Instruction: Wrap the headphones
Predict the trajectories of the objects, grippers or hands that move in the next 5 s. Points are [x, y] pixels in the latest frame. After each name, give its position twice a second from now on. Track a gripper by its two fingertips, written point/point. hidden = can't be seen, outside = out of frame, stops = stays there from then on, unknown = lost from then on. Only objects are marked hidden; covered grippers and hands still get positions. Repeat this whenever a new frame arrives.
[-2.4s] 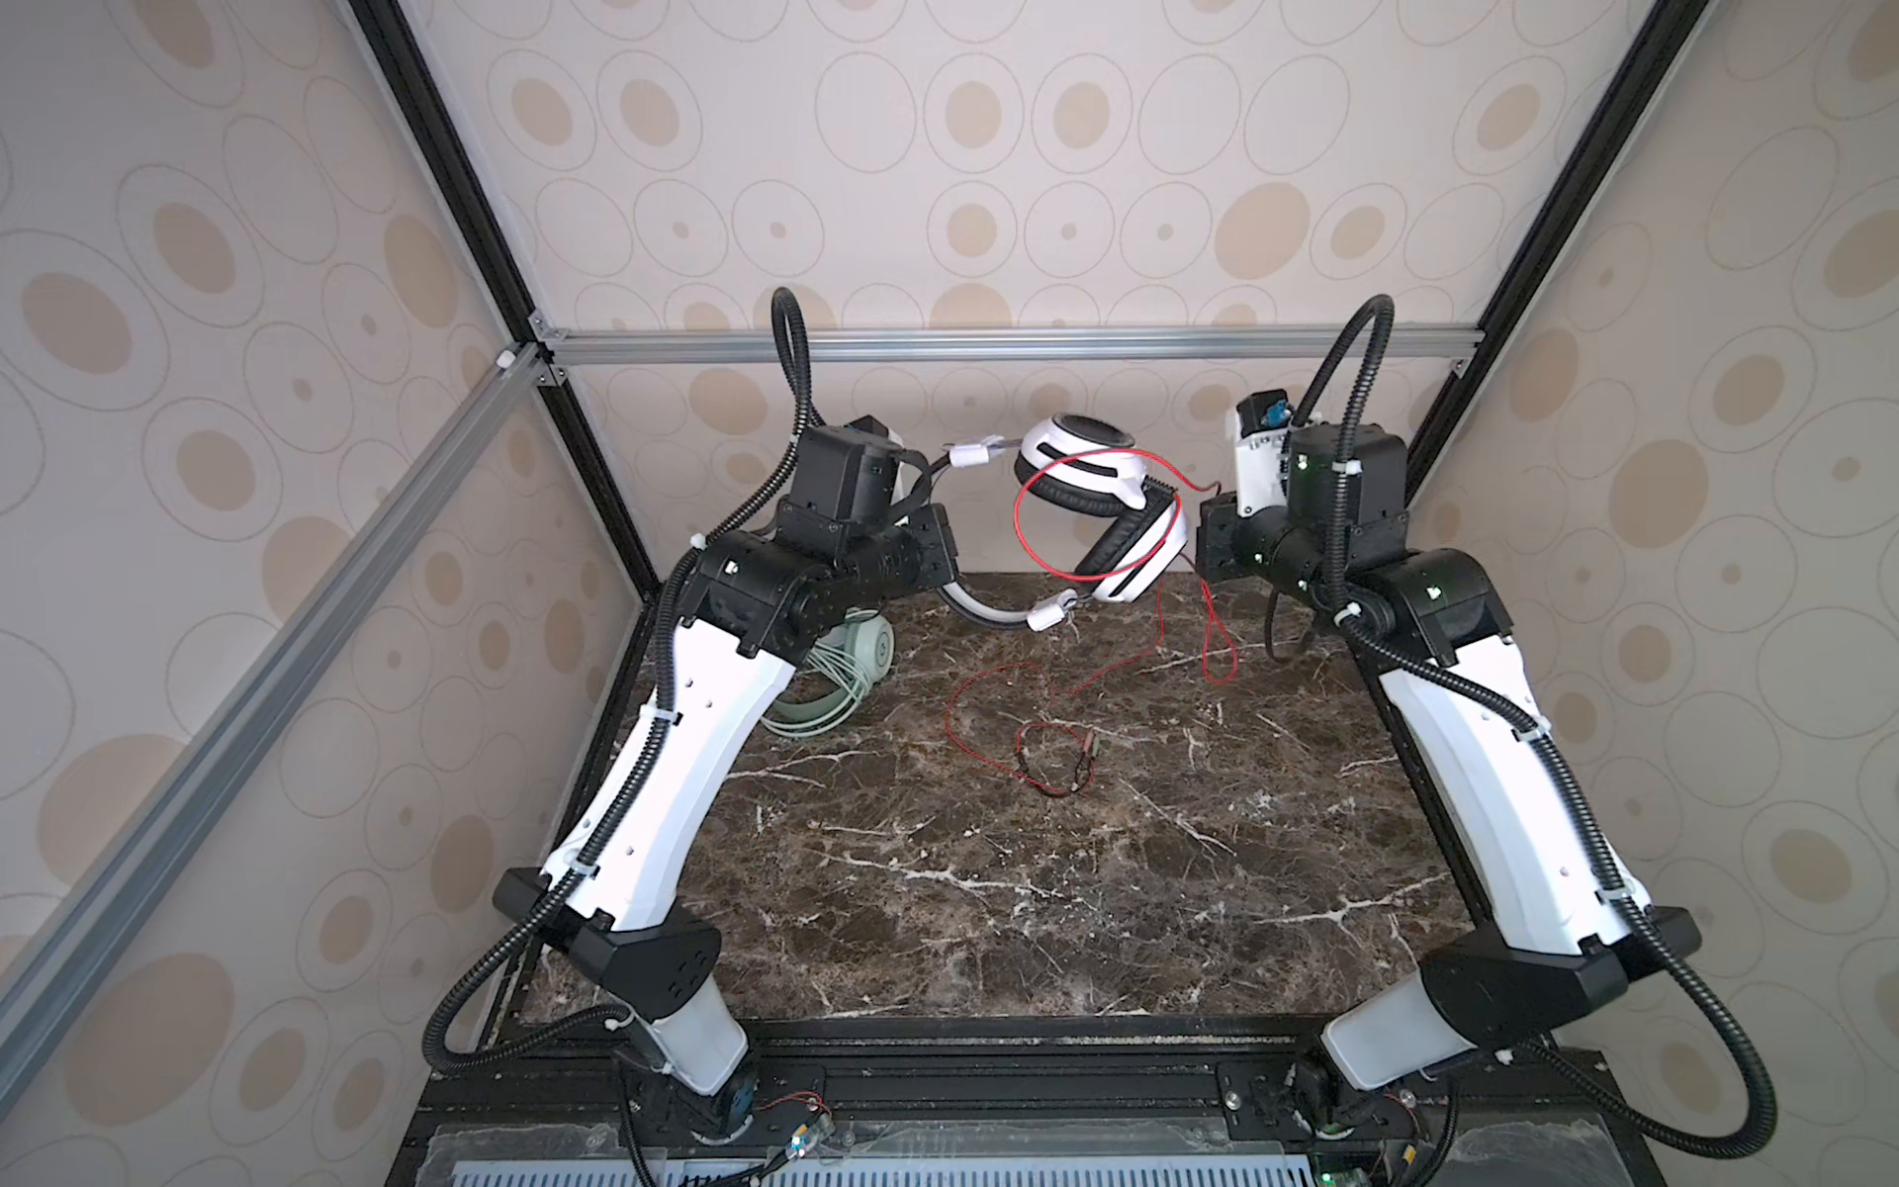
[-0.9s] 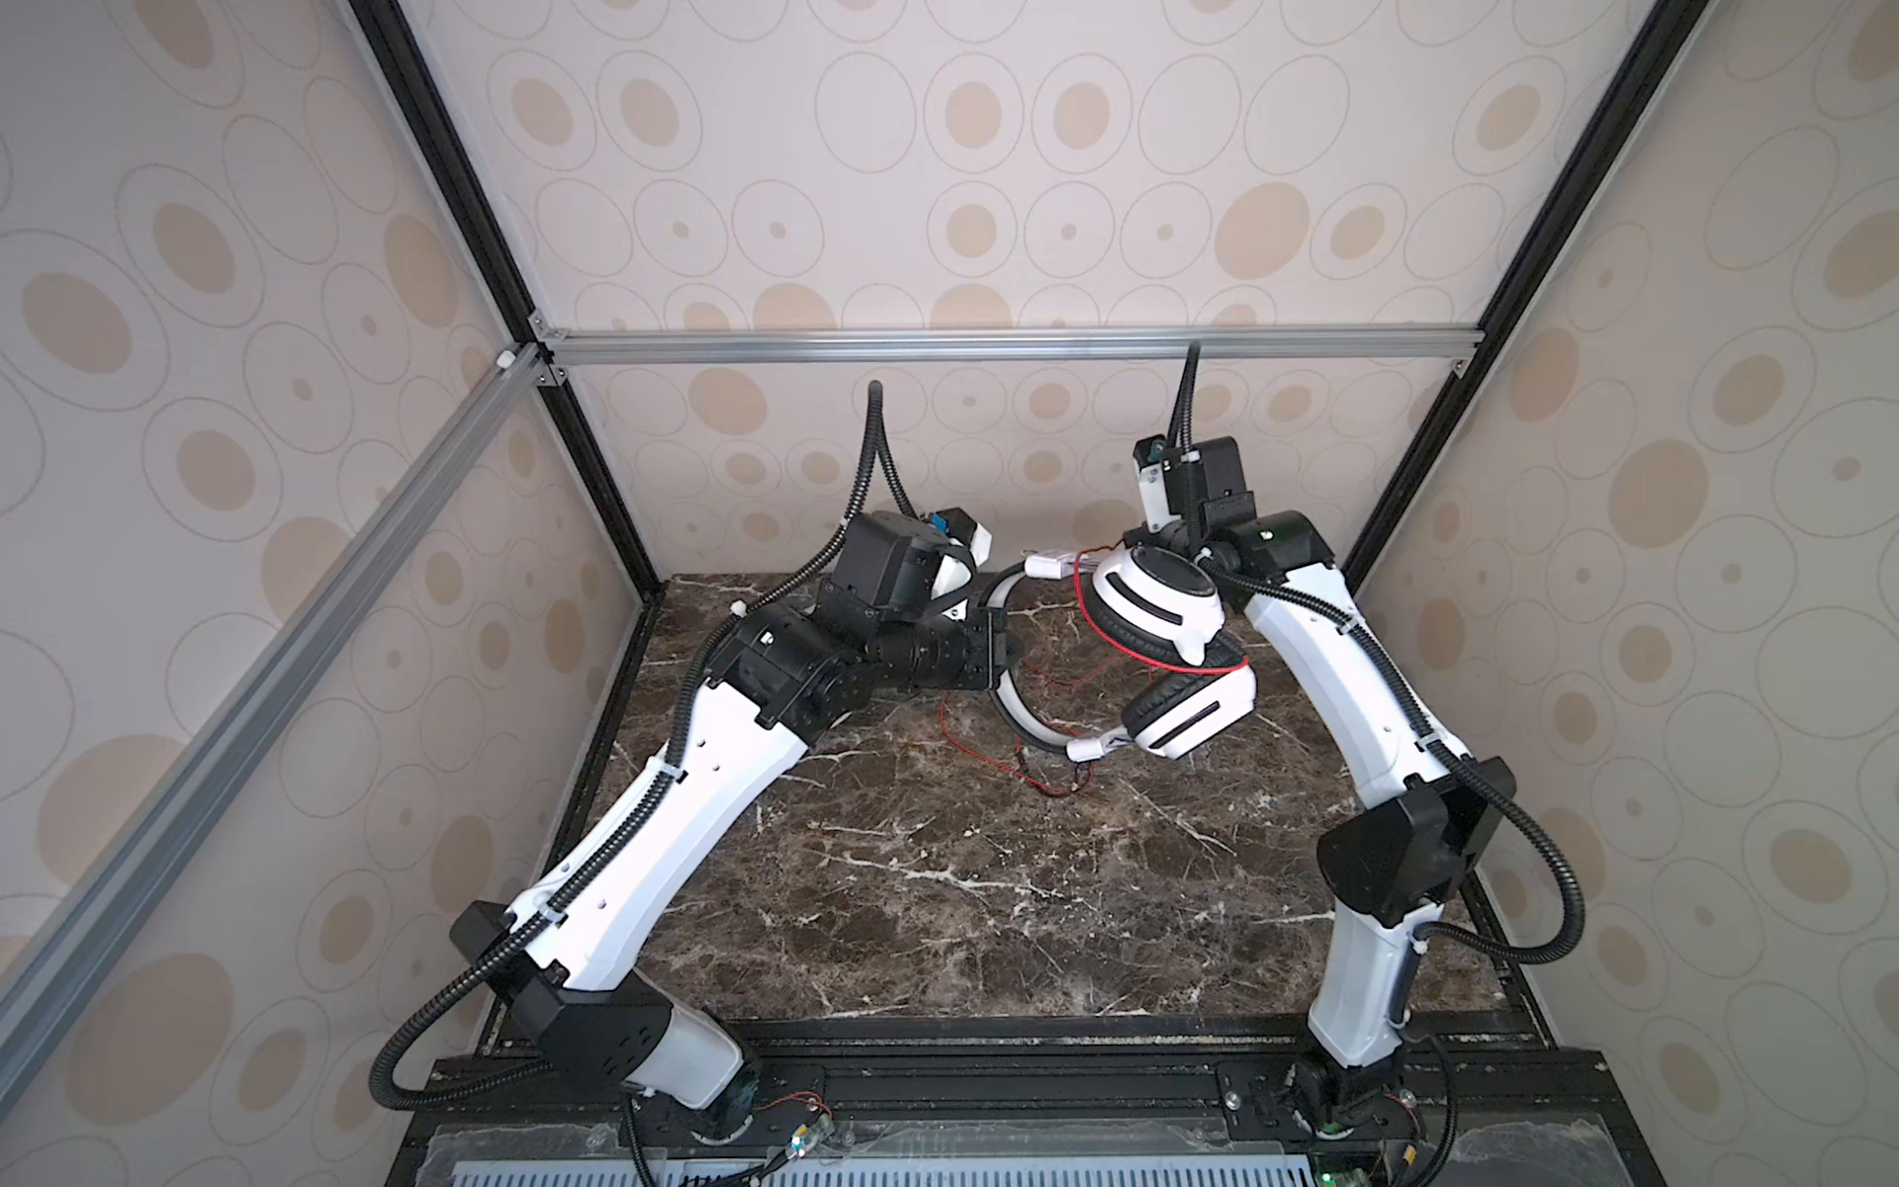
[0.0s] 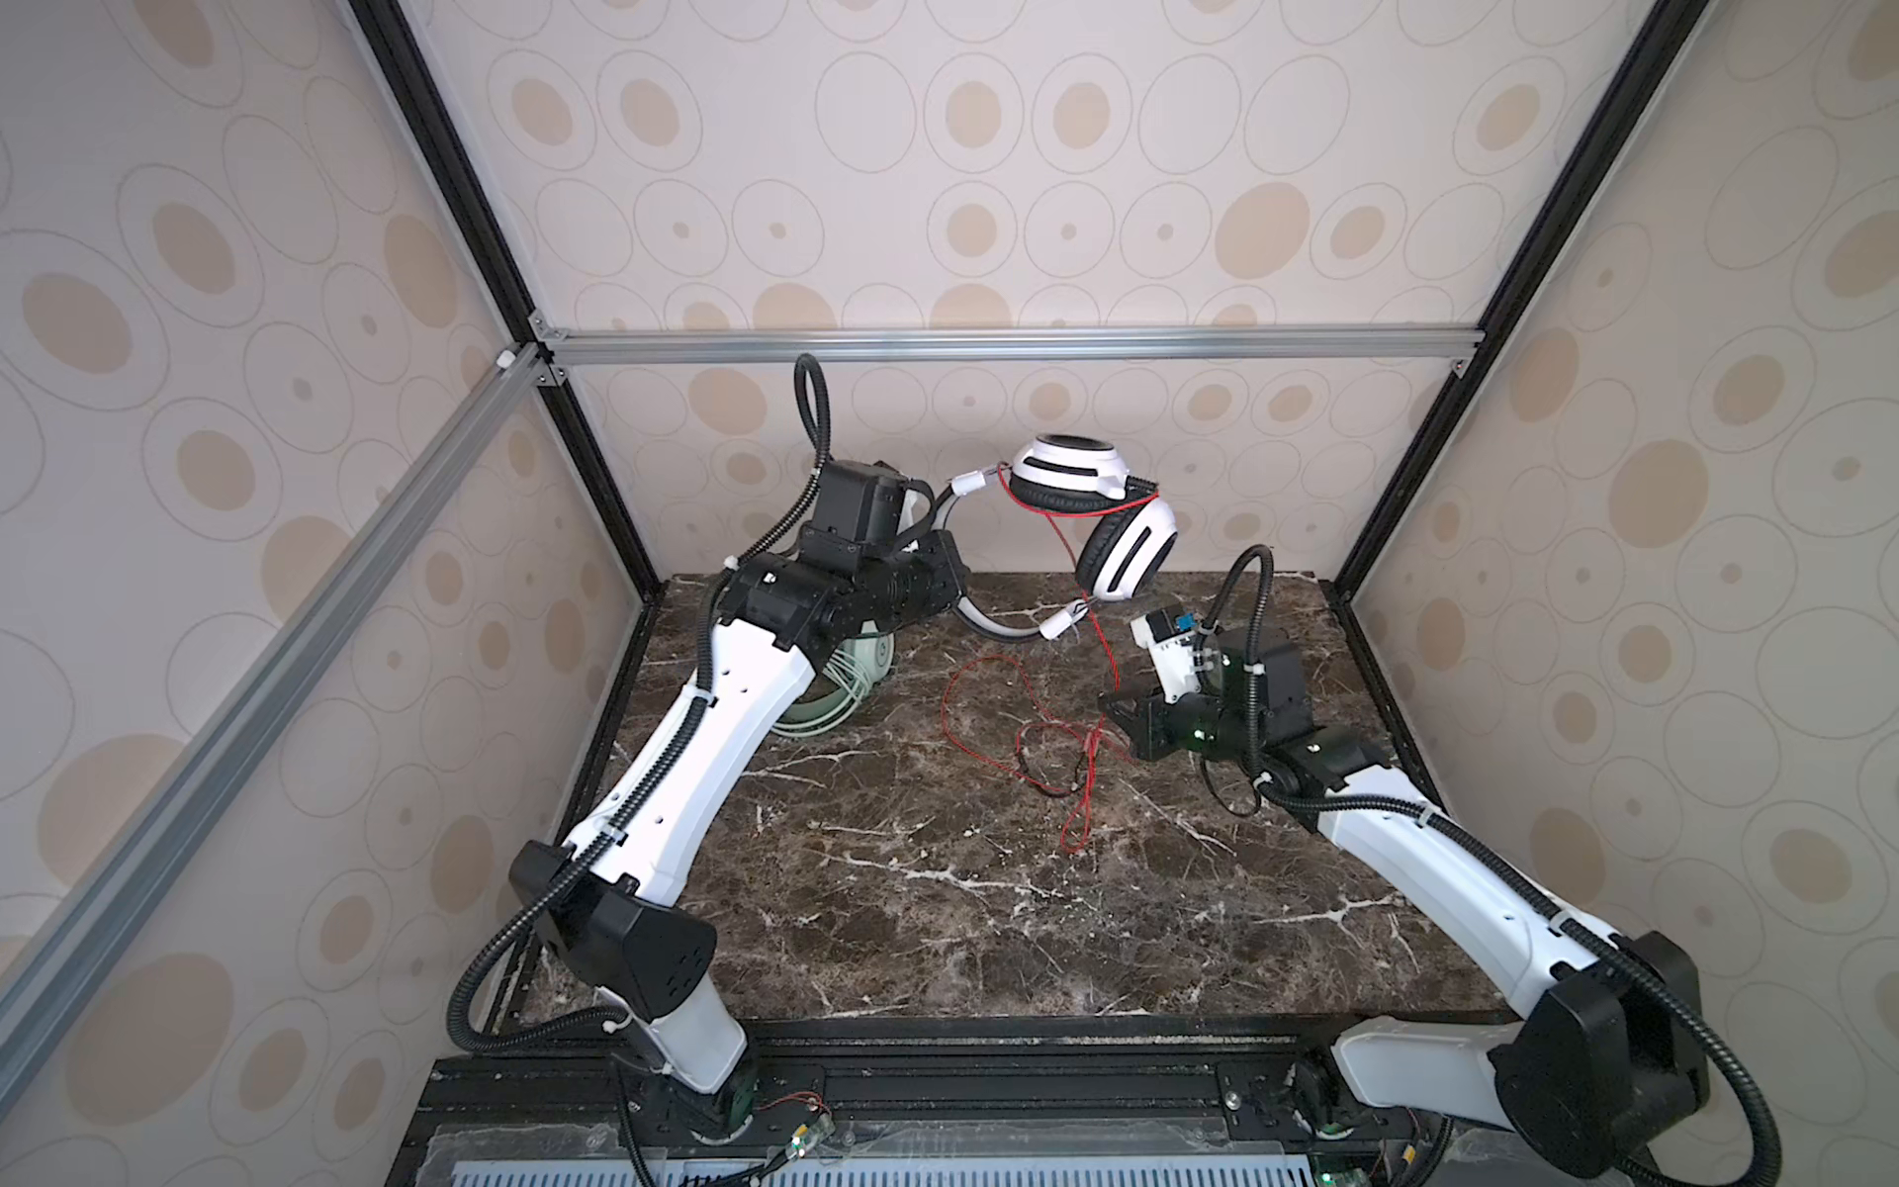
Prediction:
white and black headphones: [1056, 537] [1077, 540] [1071, 504] [1067, 511] [1065, 513] [1065, 513] [1062, 511] [1062, 511] [1056, 512] [1004, 501] [917, 482]
red headphone cable: [1056, 659] [1050, 653] [1041, 626] [1041, 630] [1036, 632] [1030, 632] [1027, 629] [1032, 629] [1032, 631] [1032, 623] [1027, 601]
robot's left gripper: [968, 577]/[970, 576] [983, 575]/[985, 573] [979, 541]/[981, 540] [974, 550]/[976, 550] [972, 551]/[974, 550] [970, 550]/[972, 550] [967, 548]/[969, 547] [964, 547]/[966, 545] [963, 550]/[965, 549] [898, 539]/[900, 537] [809, 529]/[811, 528]
robot's right gripper: [1100, 701]/[1101, 701] [1064, 698]/[1065, 697] [1051, 710]/[1087, 698] [1044, 703]/[1071, 701] [1062, 680]/[1085, 694] [1054, 665]/[1057, 695] [1041, 666]/[1040, 700] [1037, 667]/[1039, 702] [1024, 666]/[1026, 678] [1148, 616]/[1148, 617] [1176, 642]/[1190, 650]

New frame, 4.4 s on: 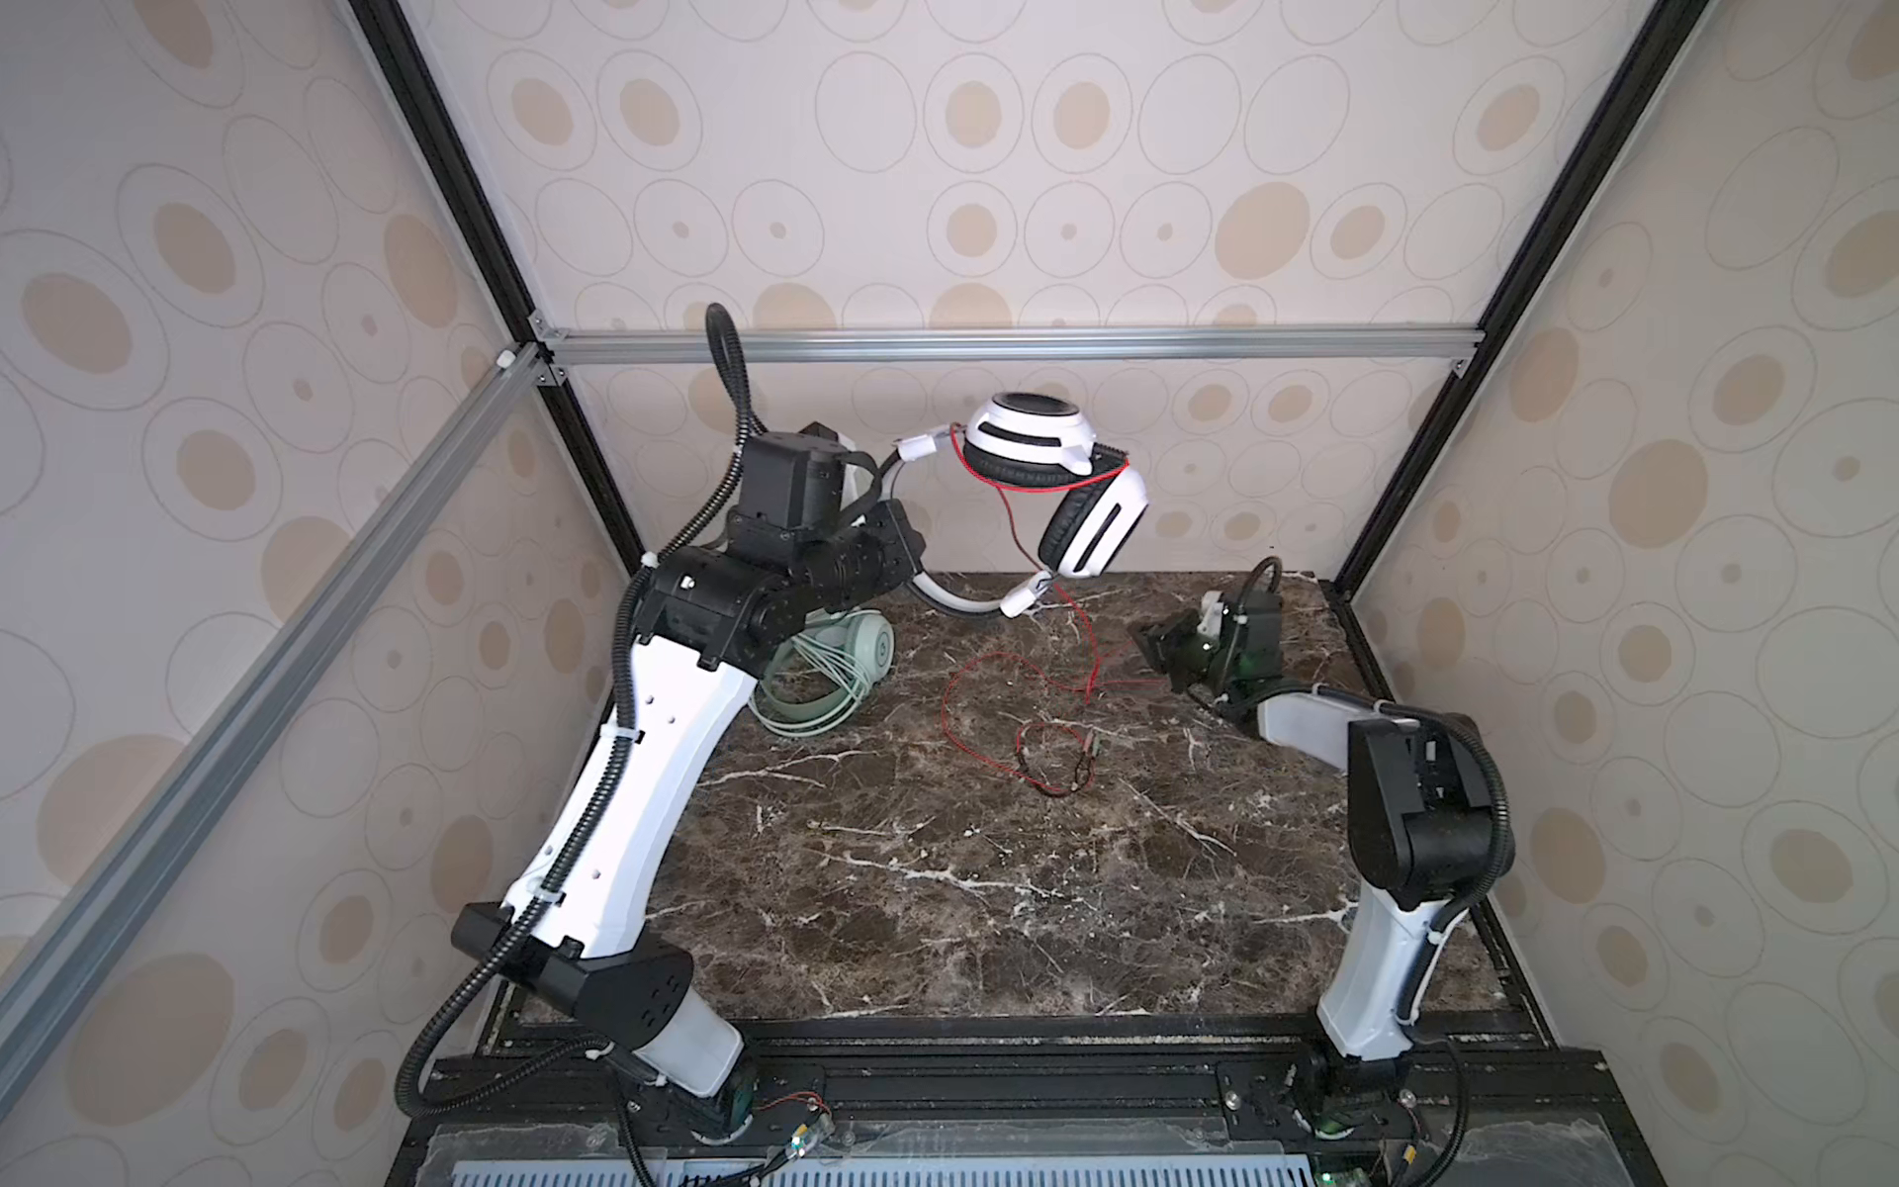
white and black headphones: [1018, 504] [917, 481] [915, 488] [915, 491] [916, 489] [917, 487] [915, 490] [913, 497] [903, 562] [956, 658] [1002, 773]
red headphone cable: [1032, 626] [1032, 599] [988, 613] [961, 619] [955, 617] [950, 615] [962, 629] [974, 643] [979, 677] [1007, 718] [1031, 761]
robot's left gripper: [915, 543]/[917, 542] [815, 529]/[816, 527] [814, 537]/[816, 535] [823, 536]/[825, 534] [827, 536]/[829, 535] [831, 536]/[832, 534] [833, 537]/[835, 536] [809, 538]/[811, 537] [800, 602]/[801, 601] [845, 659]/[847, 659] [901, 731]/[903, 732]
robot's right gripper: [1130, 628]/[1130, 628] [1176, 637]/[1181, 640] [1152, 651]/[1193, 674] [961, 697]/[983, 710] [952, 719]/[974, 708] [920, 713]/[943, 698] [970, 768]/[971, 768] [1086, 803]/[1086, 803] [1124, 794]/[1124, 794] [1128, 716]/[1128, 716] [1092, 678]/[1092, 678]

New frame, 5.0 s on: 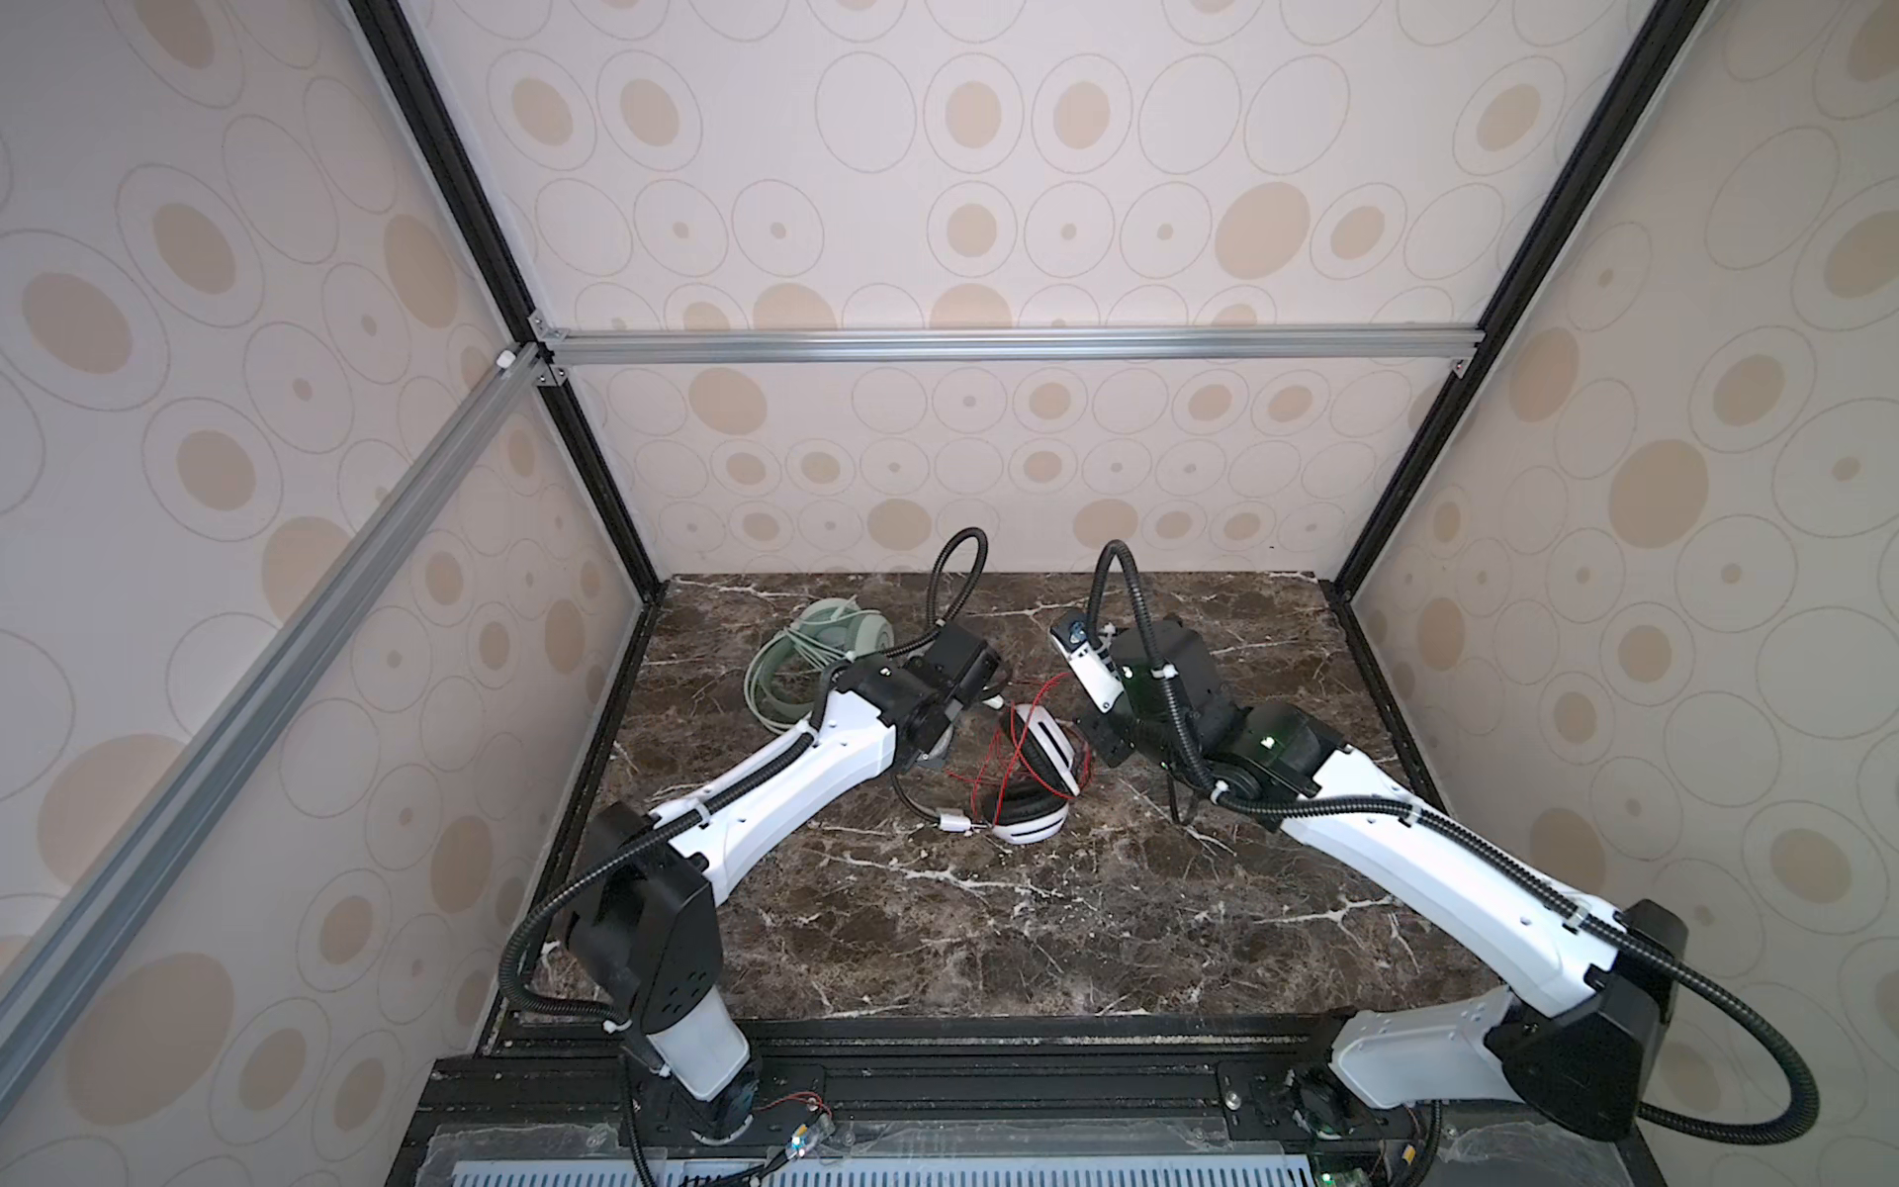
white and black headphones: [1000, 772] [1036, 792] [1065, 798] [1098, 745] [1083, 691] [1060, 590] [1036, 538] [999, 525] [961, 515] [945, 521] [932, 542]
red headphone cable: [1030, 760] [1056, 775] [1068, 772] [1098, 748] [1065, 718] [1044, 655] [1026, 622] [1002, 615] [985, 612] [983, 615] [982, 634]
robot's left gripper: [898, 730]/[900, 730] [940, 754]/[942, 755] [970, 752]/[973, 753] [990, 706]/[992, 706] [973, 684]/[975, 684] [961, 572]/[963, 572] [929, 552]/[931, 552] [900, 540]/[902, 540] [860, 533]/[861, 532] [819, 538]/[821, 537] [829, 568]/[831, 567]
robot's right gripper: [1091, 680]/[1091, 679] [1085, 665]/[1085, 665] [1074, 697]/[1099, 690] [1109, 773]/[1149, 769] [1099, 803]/[1134, 802] [1076, 771]/[1103, 776] [1025, 722]/[1048, 723] [1003, 735]/[1015, 735] [1018, 739]/[1018, 739] [1058, 810]/[1059, 809] [1090, 799]/[1091, 799]

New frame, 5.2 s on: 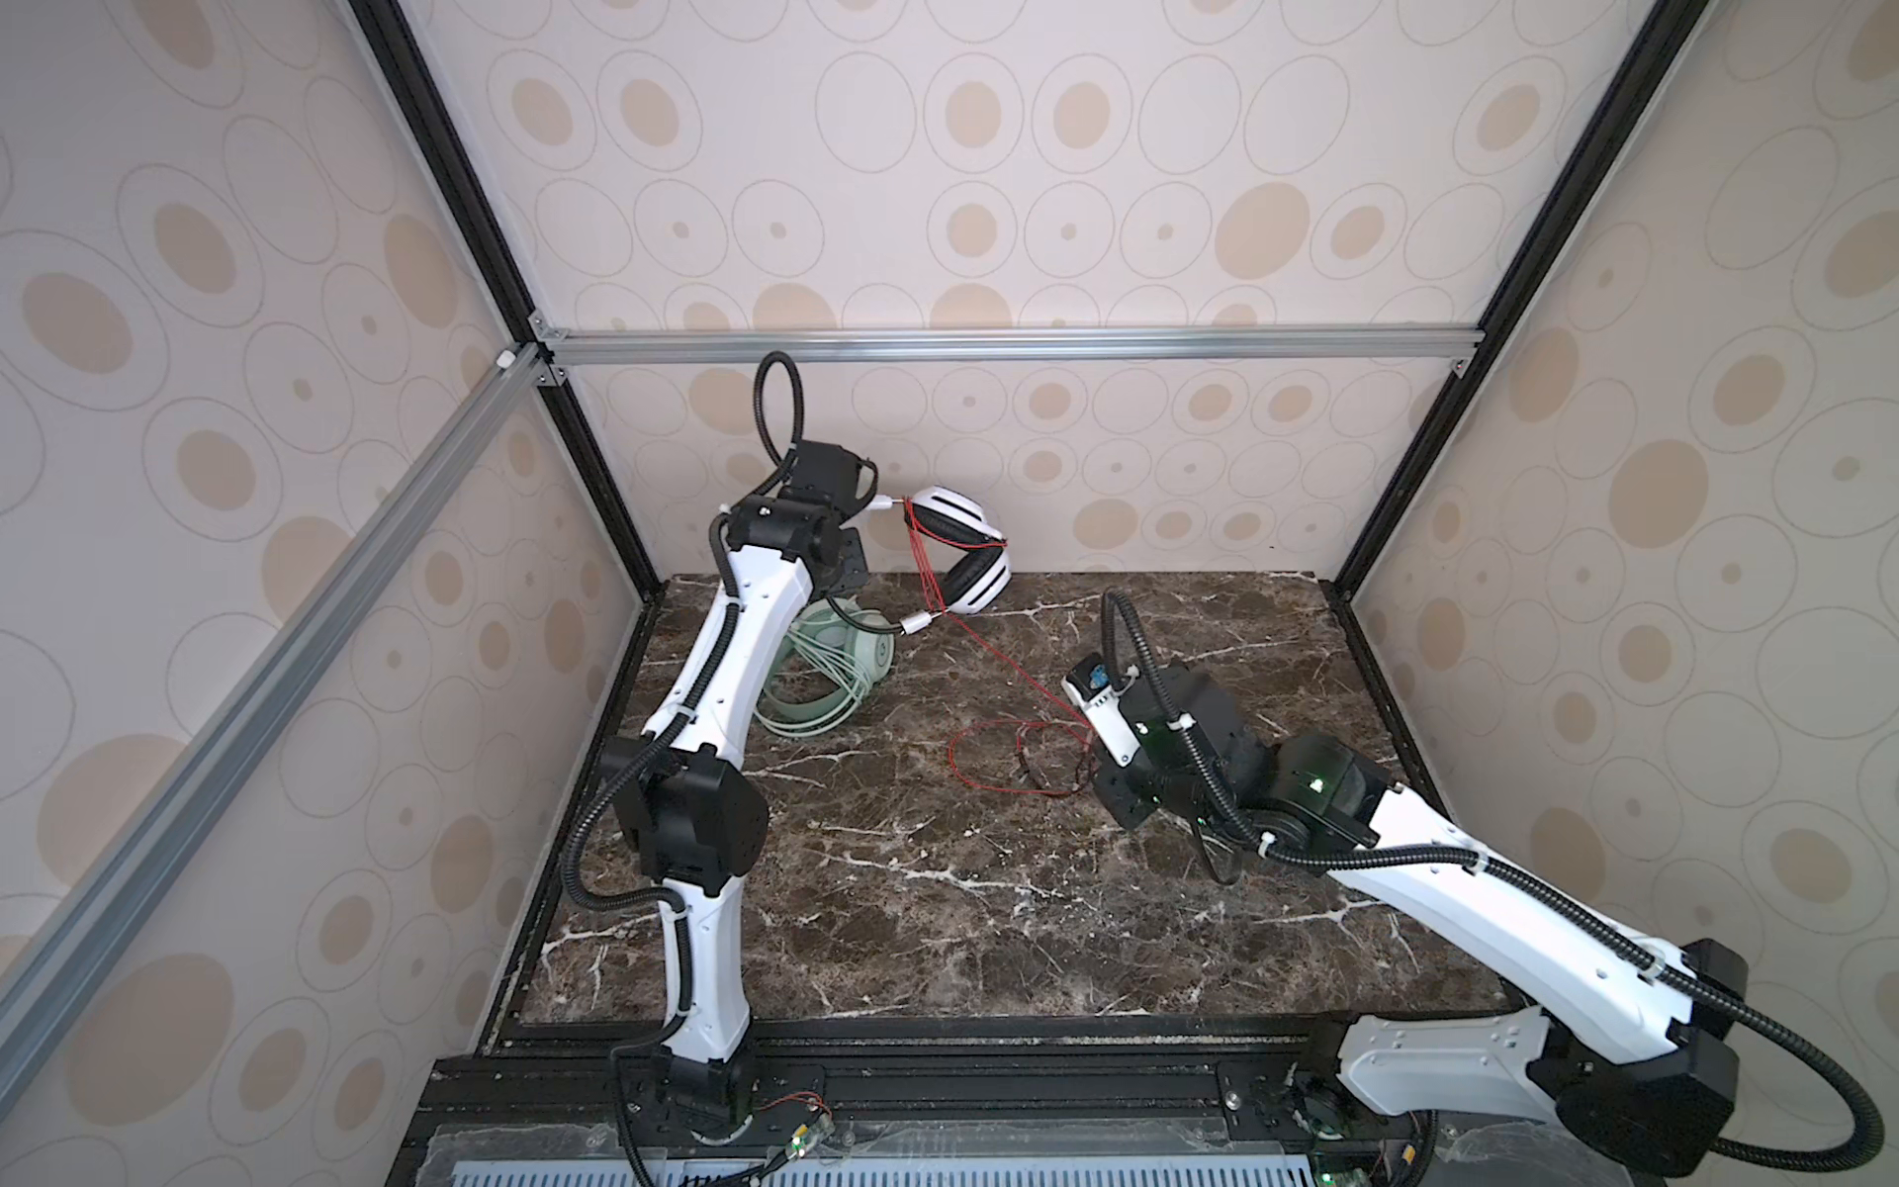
white and black headphones: [929, 558] [1002, 724] [1043, 807] [1075, 824] [1078, 789] [1069, 720] [1089, 668] [1116, 596] [1103, 560] [1086, 552] [1047, 543]
red headphone cable: [982, 650] [1031, 735] [1060, 783] [1076, 798] [1075, 782] [1061, 731] [1062, 692] [1075, 635] [1061, 611] [1044, 595] [1021, 590]
robot's left gripper: [829, 578]/[831, 578] [875, 716]/[877, 716] [942, 786]/[944, 787] [979, 803]/[981, 804] [979, 763]/[982, 763] [963, 732]/[965, 732] [985, 663]/[988, 662] [1005, 604]/[1007, 603] [988, 577]/[991, 577] [975, 570]/[977, 569] [948, 562]/[950, 561]
robot's right gripper: [1097, 745]/[1098, 744] [1109, 717]/[1109, 717] [1093, 683]/[1094, 683] [1072, 707]/[1073, 707] [1066, 746]/[1097, 746] [1086, 819]/[1122, 822] [1080, 823]/[1118, 818] [1059, 752]/[1085, 757] [962, 724]/[980, 730] [889, 735]/[907, 741] [897, 789]/[898, 790]

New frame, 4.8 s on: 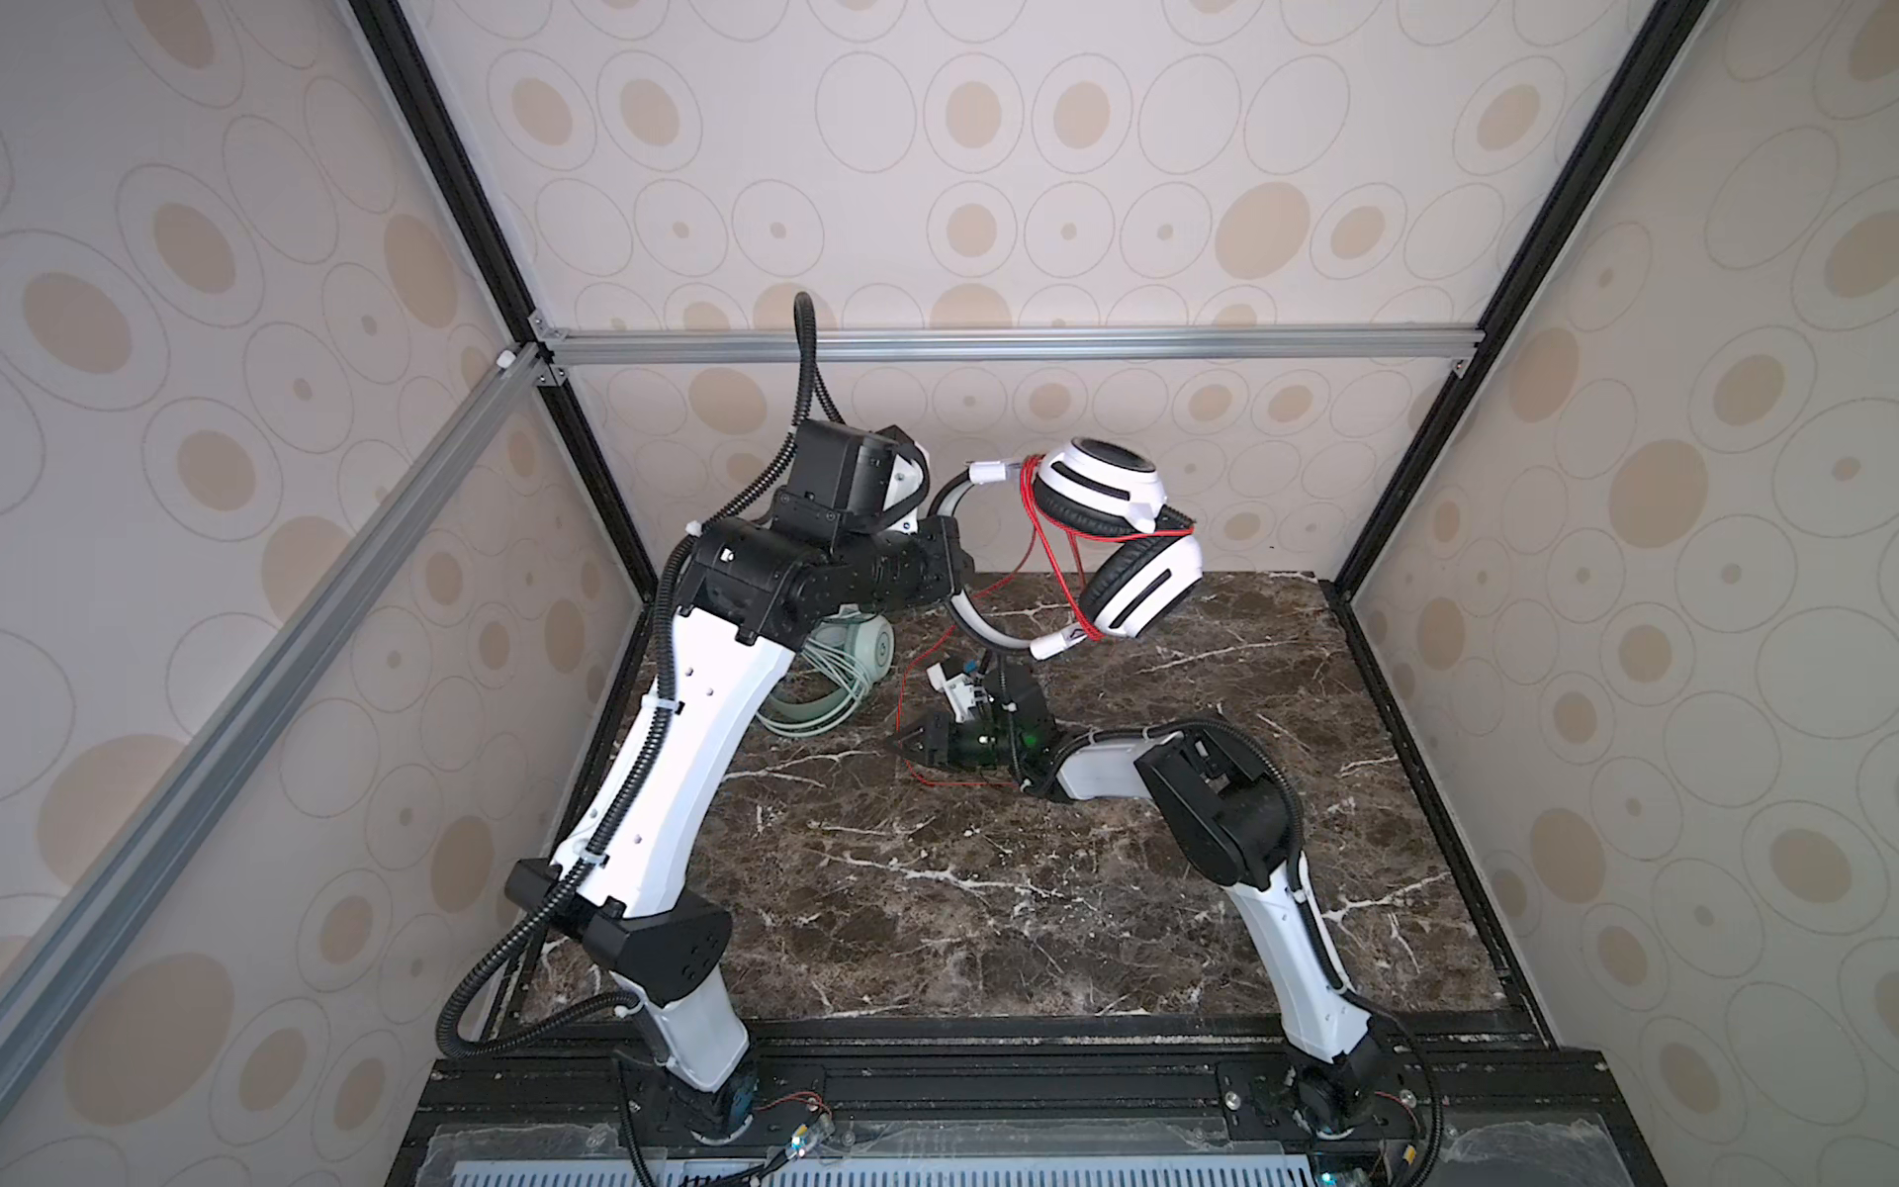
white and black headphones: [1077, 549] [1003, 534] [935, 534] [893, 539] [866, 537] [879, 596] [953, 723] [1012, 794] [1043, 778] [1042, 666] [1060, 576]
red headphone cable: [1036, 585] [998, 598] [970, 621] [954, 631] [933, 622] [957, 663] [1028, 730] [1044, 751] [1050, 757] [1041, 671] [1055, 615]
robot's left gripper: [966, 567]/[968, 566] [895, 552]/[897, 551] [796, 563]/[799, 562] [787, 568]/[789, 567] [770, 564]/[772, 563] [749, 604]/[751, 604] [852, 686]/[854, 686] [917, 756]/[919, 756] [953, 751]/[956, 752] [918, 604]/[920, 604] [934, 532]/[937, 532]
robot's right gripper: [883, 746]/[895, 750] [950, 828]/[950, 828] [1087, 865]/[1087, 864] [1115, 902]/[1115, 902] [1103, 908]/[1103, 907] [1137, 788]/[1137, 788] [1131, 614]/[1131, 614] [1079, 564]/[1080, 564] [1039, 641]/[1040, 641] [1043, 721]/[1065, 724] [1084, 731]/[1109, 726]

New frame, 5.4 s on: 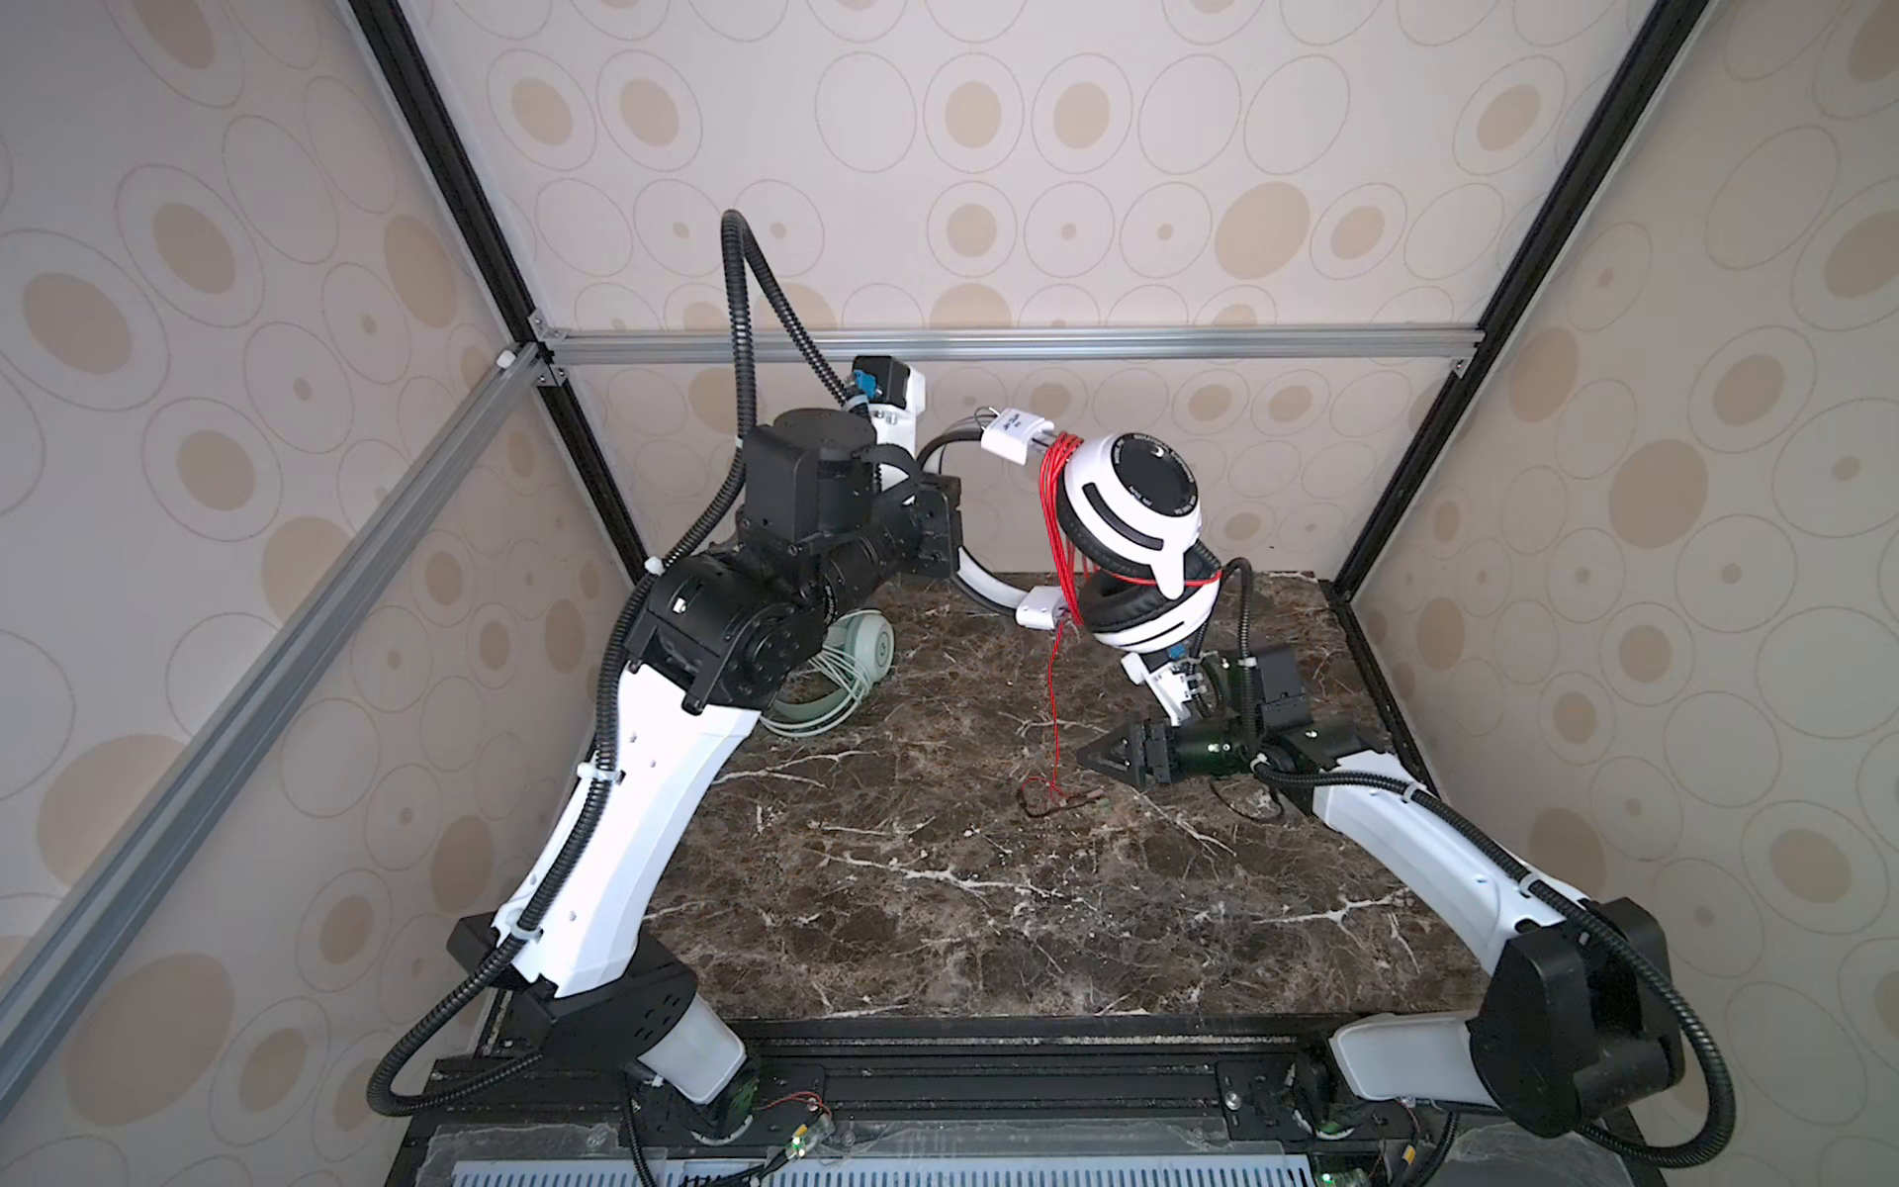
white and black headphones: [1086, 531] [1101, 522] [1095, 510] [1092, 510] [1010, 462] [946, 451] [970, 537] [1003, 709] [1038, 746] [1043, 691] [1041, 629]
red headphone cable: [1071, 573] [1083, 564] [1080, 552] [1107, 534] [1038, 532] [985, 537] [1003, 602] [1027, 700] [1054, 732] [1044, 694] [1033, 648]
robot's left gripper: [954, 485]/[956, 485] [969, 476]/[972, 476] [961, 466]/[964, 466] [958, 464]/[960, 464] [904, 445]/[907, 445] [836, 466]/[837, 465] [839, 543]/[841, 542] [897, 656]/[900, 657] [954, 691]/[956, 692] [915, 625]/[918, 625] [947, 591]/[949, 591]
robot's right gripper: [1079, 757]/[1100, 752] [1049, 768]/[1073, 756] [1049, 736]/[1050, 735] [1108, 677]/[1108, 677] [1119, 706]/[1119, 706] [1113, 780]/[1113, 780] [1133, 724]/[1134, 724] [1150, 656]/[1151, 656] [1111, 632]/[1112, 630] [1100, 690]/[1128, 692] [1085, 727]/[1109, 726]

